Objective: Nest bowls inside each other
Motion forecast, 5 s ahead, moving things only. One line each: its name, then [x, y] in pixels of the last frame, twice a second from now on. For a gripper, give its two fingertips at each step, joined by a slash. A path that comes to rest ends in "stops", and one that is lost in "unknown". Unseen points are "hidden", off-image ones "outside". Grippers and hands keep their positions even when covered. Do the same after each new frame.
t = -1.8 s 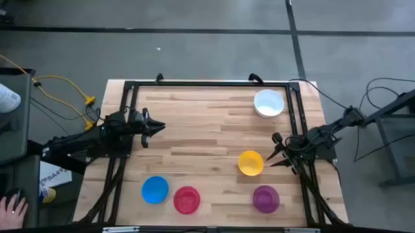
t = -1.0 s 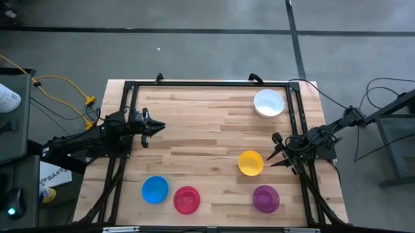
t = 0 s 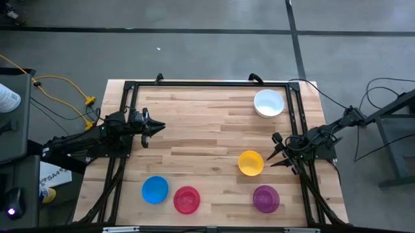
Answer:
robot's left gripper: [165, 125]/[165, 128] [165, 125]/[165, 128] [165, 123]/[165, 125] [166, 117]/[167, 119] [167, 124]/[167, 126] [165, 142]/[164, 145] [160, 163]/[159, 166] [157, 171]/[156, 174] [157, 177]/[156, 180] [159, 177]/[158, 180] [160, 175]/[158, 181]

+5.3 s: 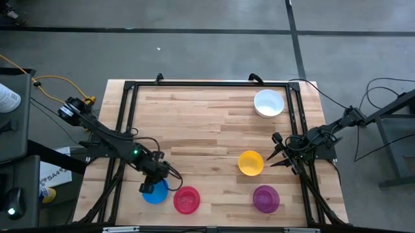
blue bowl: [155, 190] [155, 190] [155, 190] [155, 190] [155, 190] [155, 192] [156, 192] [156, 194] [154, 195] [158, 187] [176, 165]
robot's left gripper: [161, 176]/[159, 182] [162, 176]/[161, 182] [162, 176]/[161, 182] [162, 176]/[161, 182] [162, 177]/[161, 181] [161, 179]/[161, 181] [161, 179]/[161, 181] [161, 180]/[161, 180] [157, 182]/[157, 182] [160, 173]/[160, 173] [173, 151]/[173, 151]

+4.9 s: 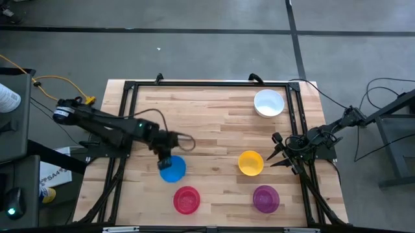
blue bowl: [172, 169] [189, 150] [208, 141] [212, 131] [213, 131] [213, 131] [213, 125] stops
robot's left gripper: [171, 155]/[171, 155] [185, 138]/[185, 138] [204, 130]/[204, 130] [205, 122]/[205, 122] [206, 121]/[206, 121] [206, 122]/[206, 122] [204, 116]/[204, 116] [205, 116]/[205, 116] [205, 118]/[205, 118] stops
robot's right gripper: [270, 166]/[267, 161] [270, 166]/[267, 161] [270, 166]/[267, 161] [270, 166]/[267, 161] [270, 166]/[267, 161] [270, 165]/[267, 160] [264, 149]/[262, 143] [255, 145]/[254, 140] [243, 142]/[242, 137] [235, 143]/[233, 138] [228, 139]/[225, 134]

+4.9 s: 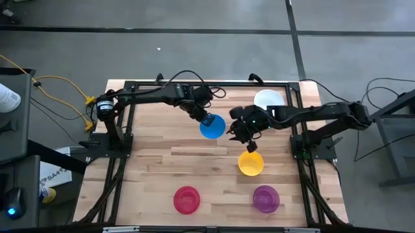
blue bowl: [213, 126] [211, 128] [211, 128] [209, 132] [207, 136] [207, 138] stops
robot's left gripper: [204, 119]/[204, 119] [202, 120]/[202, 120] [202, 120]/[202, 120] [203, 123]/[203, 123] [203, 125]/[203, 125] [204, 127]/[204, 127] stops
robot's right gripper: [229, 139]/[226, 134] [224, 140]/[221, 135] [224, 143]/[221, 139] [226, 144]/[223, 140] [224, 147]/[221, 143] [222, 146]/[219, 142] [221, 147]/[218, 142] [221, 147]/[218, 143] [220, 148]/[217, 144] stops

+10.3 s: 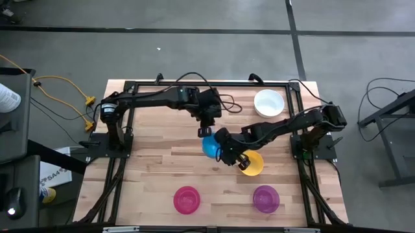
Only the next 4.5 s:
blue bowl: [214, 146] [230, 129] [239, 118] [252, 107] [264, 99] [267, 100] [268, 102] stops
robot's left gripper: [214, 122]/[214, 124] [207, 116]/[207, 119] [201, 115]/[202, 117] stops
robot's right gripper: [222, 156]/[222, 156] [234, 140]/[234, 140] [240, 127]/[240, 127] [250, 121]/[250, 121] [258, 108]/[258, 108] [263, 109]/[263, 109] [266, 109]/[266, 109] [264, 111]/[264, 111] stops

